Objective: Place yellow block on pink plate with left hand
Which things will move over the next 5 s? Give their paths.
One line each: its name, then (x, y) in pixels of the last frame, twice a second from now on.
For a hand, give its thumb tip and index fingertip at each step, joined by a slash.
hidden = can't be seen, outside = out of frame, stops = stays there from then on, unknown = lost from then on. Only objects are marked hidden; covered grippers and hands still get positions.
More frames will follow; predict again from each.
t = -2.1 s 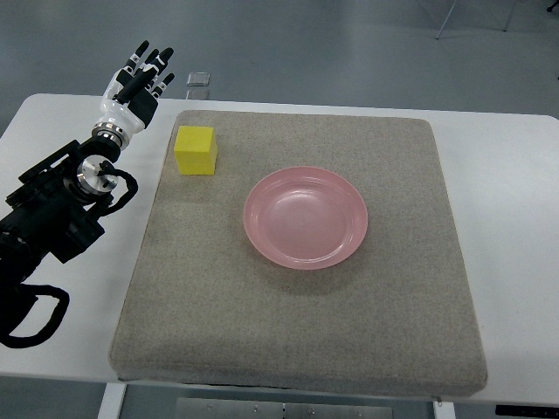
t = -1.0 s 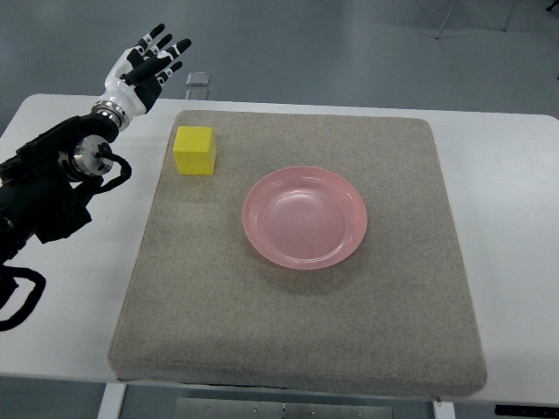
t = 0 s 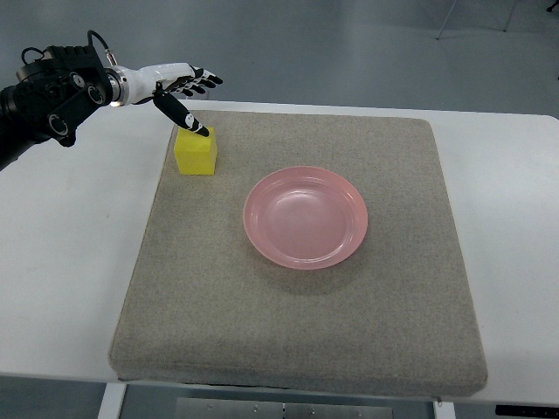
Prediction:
yellow block: (196, 150) (196, 150) (196, 150) (196, 150) (196, 150) (196, 150) (196, 150) (195, 150) (194, 149) (200, 131) (244, 142)
white and black robot hand: (208, 134)/(222, 82) (205, 137)/(233, 87) (190, 157)/(223, 112) (184, 160)/(215, 118) (190, 166)/(220, 124) (193, 174)/(225, 134) (196, 175)/(227, 135) (194, 170)/(224, 137) (194, 164)/(217, 140) (201, 146)/(221, 120) (243, 158)/(268, 133)

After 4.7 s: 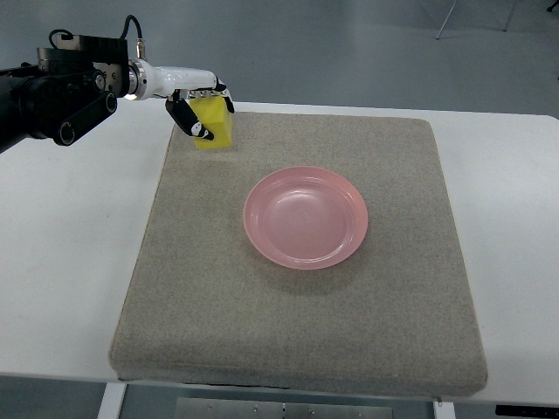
yellow block: (211, 122) (266, 154) (301, 188) (297, 209) (291, 211) (295, 211) (293, 209) stops
white and black robot hand: (212, 138)/(232, 112) (263, 172)/(291, 147) (294, 205)/(328, 184) (289, 225)/(324, 208) (282, 227)/(316, 211) (286, 227)/(321, 210) (273, 218)/(321, 190) (257, 205)/(316, 168) (233, 164)/(274, 116) (213, 118)/(225, 57) (196, 76)/(180, 28)

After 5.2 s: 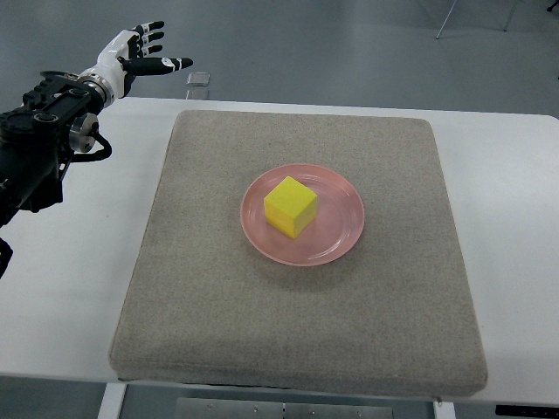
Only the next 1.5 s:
white and black robot hand: (191, 62)/(163, 24) (162, 53)/(130, 38) (176, 52)/(152, 43) (180, 60)/(155, 51)

